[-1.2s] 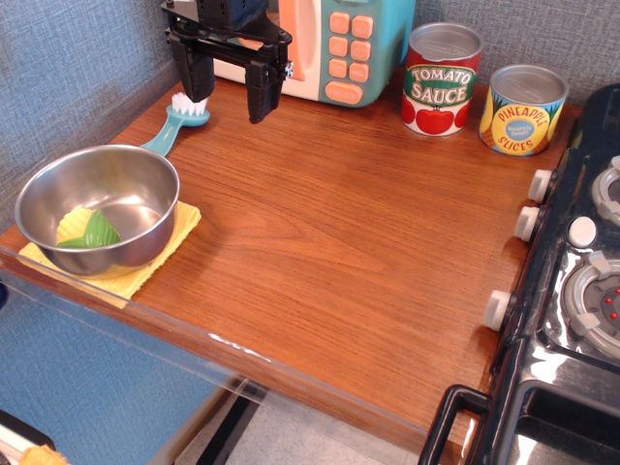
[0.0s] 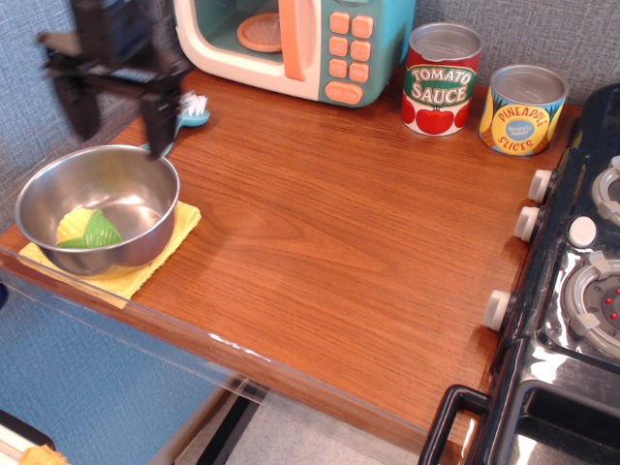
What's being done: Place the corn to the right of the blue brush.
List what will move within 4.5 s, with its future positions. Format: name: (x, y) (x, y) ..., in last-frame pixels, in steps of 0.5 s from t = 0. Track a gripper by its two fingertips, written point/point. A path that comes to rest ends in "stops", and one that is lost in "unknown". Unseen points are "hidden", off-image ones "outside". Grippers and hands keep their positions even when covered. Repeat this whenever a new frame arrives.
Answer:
green and yellow toy corn: (90, 232) (91, 233) (92, 233) (100, 231) (135, 165) (236, 86) (258, 101) (254, 126) (252, 141) (253, 141)
black robot gripper: (87, 138)/(158, 155) (73, 182)/(147, 191) (59, 226)/(135, 228) (64, 241)/(136, 239) (100, 171)/(169, 174) (206, 86)/(265, 99) (230, 97)/(282, 112) (227, 119)/(274, 134) (214, 113)/(262, 127) (194, 76)/(247, 87)

